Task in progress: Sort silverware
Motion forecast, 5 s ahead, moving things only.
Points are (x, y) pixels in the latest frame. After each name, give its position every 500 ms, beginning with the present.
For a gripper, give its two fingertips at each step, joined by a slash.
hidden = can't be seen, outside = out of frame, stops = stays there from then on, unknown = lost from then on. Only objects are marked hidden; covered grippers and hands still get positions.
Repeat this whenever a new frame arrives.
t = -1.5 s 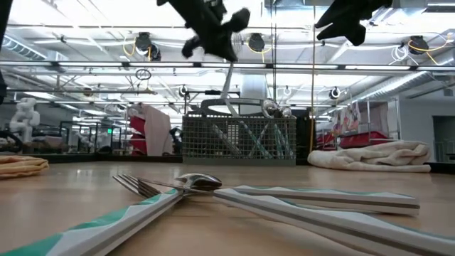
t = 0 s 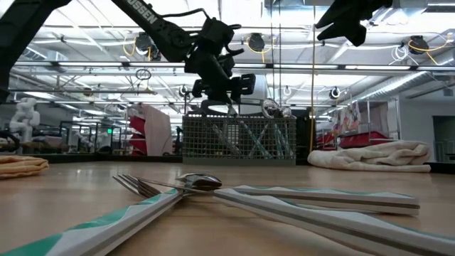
fork with green-white handle: (227, 124) (228, 128) (229, 131) stops
knife with green-white handle: (306, 215) (306, 215) (306, 215) (306, 215) (306, 215) (306, 215) (306, 215) (294, 168) (263, 45) (225, 38) (238, 52)
fork with green-white handle: (272, 195) (272, 195) (272, 195) (272, 195) (272, 195) (267, 194) (263, 193) (222, 188) stops
robot's left gripper: (232, 100)/(241, 99) (227, 72)/(239, 69) (189, 35)/(194, 16) outside outside outside outside outside outside outside outside
robot's right gripper: (315, 28)/(316, 38) (315, 28)/(316, 38) (312, 36)/(313, 45) (283, 39)/(283, 56) (222, 40)/(233, 63) (216, 136)/(240, 149) (211, 221)/(242, 216) (256, 233)/(257, 233) (206, 38)/(206, 38) (223, 40)/(223, 40) (232, 46)/(232, 46)

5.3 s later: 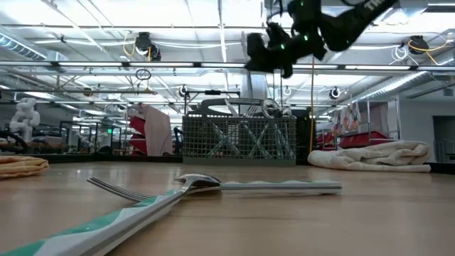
knife with green-white handle: (248, 65) (253, 91) (252, 122) (251, 131) stops
fork with green-white handle: (222, 188) (222, 188) (222, 188) (222, 188) (222, 188) (222, 188) (222, 188) (222, 188) (245, 183) (286, 153) (255, 118)
spoon with green-white handle: (128, 219) (128, 219) (128, 219) (128, 219) (128, 219) (128, 219) (128, 219) (128, 219) (122, 214) (175, 202) (175, 202)
robot's left gripper: outside outside outside (110, 0)/outside (111, 0)/outside (109, 6)/outside stops
robot's right gripper: (245, 64)/(245, 64) (255, 92)/(255, 92) (250, 102)/(254, 104) (247, 55)/(255, 62) (238, 22)/(238, 39) (229, 62)/(228, 79) (255, 127)/(250, 135) (300, 227)/(291, 214) (301, 216)/(301, 216) (315, 157)/(315, 157) (225, 114)/(225, 114)

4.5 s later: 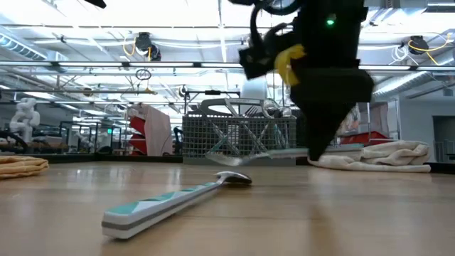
fork with green-white handle: (286, 153) (255, 118) (224, 84) (193, 49) (219, 82) (225, 101) (224, 109) (222, 115) stops
robot's left gripper: (107, 7)/outside (107, 8)/outside (107, 8)/outside (106, 8)/outside (107, 11)/(110, 6) (109, 27)/(112, 25) stops
robot's right gripper: (315, 157)/(315, 157) (225, 114)/(225, 114) (198, 76)/(198, 76) (192, 59)/(192, 59) (220, 89)/(220, 89) (222, 99)/(222, 99) (221, 107)/(222, 109) (219, 108)/(225, 113) (219, 86)/(224, 91) (206, 79)/(212, 82) (207, 97)/(213, 99)

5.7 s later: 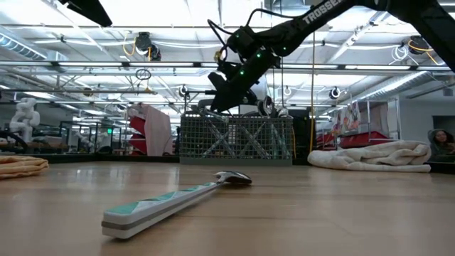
fork with green-white handle: (220, 116) (219, 116) (218, 127) (216, 137) (221, 152) (229, 165) (228, 165) (230, 165) (246, 163) (237, 132) (196, 61)
robot's right gripper: (210, 108)/(216, 110) (208, 108)/(213, 110) (211, 115)/(212, 115) (212, 102)/(212, 102) (211, 95)/(214, 97) (233, 136)/(249, 140) (221, 148)/(237, 153) (223, 164)/(239, 170) (250, 171)/(251, 171) (233, 141)/(233, 141) (195, 54)/(195, 54)

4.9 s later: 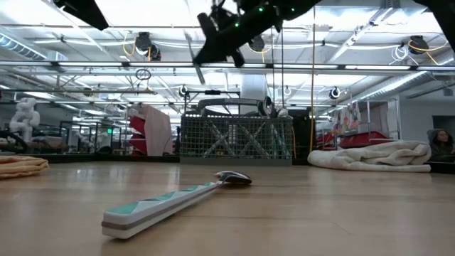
fork with green-white handle: (195, 58) (203, 70) (205, 96) (212, 111) (219, 126) (222, 132) (222, 132) hidden hidden hidden (222, 132)
spoon with green-white handle: (175, 202) (175, 202) (175, 202) (175, 202) (175, 202) (175, 202) (175, 202) (180, 201) (189, 200) (203, 188) (236, 134)
robot's left gripper: (104, 30)/(108, 28) (105, 26)/(110, 26) (105, 24)/(111, 25) (105, 24)/(111, 25) (105, 24)/(111, 25) (107, 23)/(114, 23) (137, 17)/(146, 11) (151, 23)/(157, 12) (139, 32)/(142, 22) (133, 37)/(135, 28) (131, 38)/(133, 30)
robot's right gripper: (195, 65)/(195, 65) (204, 75)/(204, 75) (203, 95)/(203, 95) (204, 98)/(205, 99) (208, 94)/(212, 96) (220, 61)/(222, 63) (249, 45)/(250, 50) (263, 33)/(246, 43) (218, 124)/(196, 124) (238, 226)/(228, 221) (244, 158)/(244, 157)

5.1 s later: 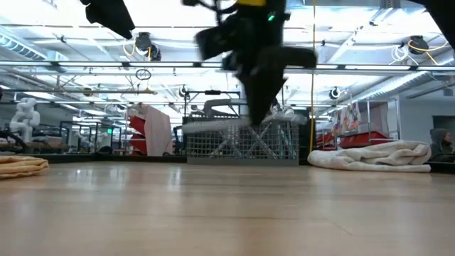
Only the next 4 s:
spoon with green-white handle: (243, 123) (279, 71) (287, 72) (293, 78) (298, 85) (300, 84) (299, 82) (294, 87) (292, 101)
robot's left gripper: (131, 38)/(133, 30) (132, 38)/(135, 31) (131, 38)/(135, 32) (132, 38)/(136, 33) (132, 38)/(136, 33) (132, 39)/(136, 32) (131, 39)/(136, 32) (125, 43)/(129, 38) (125, 43)/(129, 38)
robot's right gripper: (253, 131)/(253, 131) (284, 76)/(284, 76) (296, 71)/(296, 71) (297, 72)/(297, 72) (303, 81)/(303, 81) (309, 78)/(309, 78) (303, 79)/(303, 79) (301, 83)/(301, 83) (296, 91)/(296, 91)

